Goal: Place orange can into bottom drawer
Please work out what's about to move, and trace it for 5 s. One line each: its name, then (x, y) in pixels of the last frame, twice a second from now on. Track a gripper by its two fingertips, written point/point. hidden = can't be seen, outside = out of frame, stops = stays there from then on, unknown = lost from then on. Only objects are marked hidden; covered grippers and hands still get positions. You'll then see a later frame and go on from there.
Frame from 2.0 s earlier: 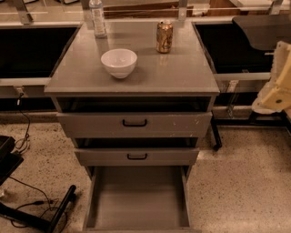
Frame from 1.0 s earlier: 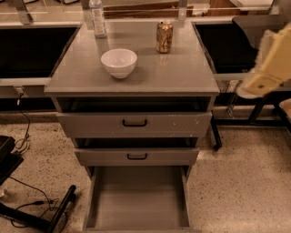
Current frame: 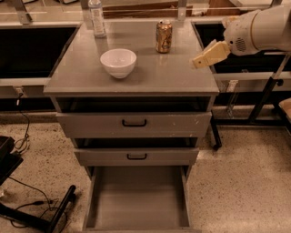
orange can: (165, 37) (165, 37) (165, 37) (165, 37) (165, 37) (165, 37) (165, 37) (165, 36) (165, 35) (165, 35) (169, 30)
robot gripper: (192, 64)/(224, 22) (189, 50)/(222, 13) (185, 48)/(218, 14) (170, 40)/(201, 12) (156, 32)/(187, 11) (149, 30)/(178, 14) (145, 31)/(173, 17) (153, 30)/(162, 21) (154, 30)/(161, 22) (154, 30)/(162, 22) (157, 24)/(165, 16)

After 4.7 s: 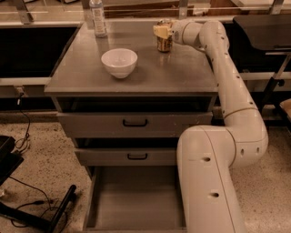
orange can: (165, 35) (171, 28) (187, 13) (212, 1) (241, 1) (229, 43) (214, 86) (212, 91) (207, 105) (193, 132) (182, 148)
robot gripper: (154, 30)/(162, 22) (159, 21)/(167, 13) (175, 9)/(184, 5) (199, 0)/(208, 0) (226, 0)/(238, 0) (213, 34)/(225, 21) (201, 80)/(213, 69) (200, 85)/(211, 74) (194, 99)/(205, 87) (181, 130)/(191, 116) (171, 147)/(180, 132)

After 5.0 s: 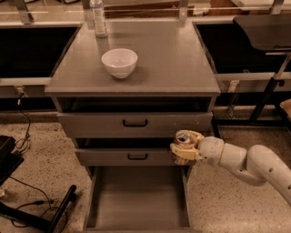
orange can: (182, 148) (180, 150) (172, 157) (159, 167) (153, 173) (148, 179) (135, 186) (124, 192) (121, 195) (120, 197) (120, 197)
robot gripper: (171, 147)/(180, 132) (169, 149)/(178, 135) (162, 156)/(170, 142) (150, 167)/(157, 153) (145, 176)/(151, 161) (140, 181)/(145, 167) (128, 188)/(133, 174) (118, 195)/(121, 181) (115, 198)/(118, 184) (114, 200)/(117, 186) (113, 200)/(116, 186)

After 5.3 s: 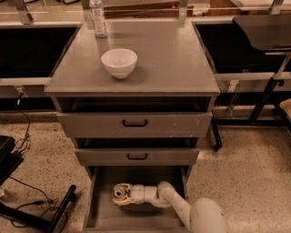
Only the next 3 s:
robot gripper: (113, 200)/(116, 186) (116, 210)/(119, 179) (117, 213)/(120, 176) (122, 216)/(123, 177) (134, 221)/(128, 181) (151, 228)/(140, 185) (166, 229)/(157, 180)

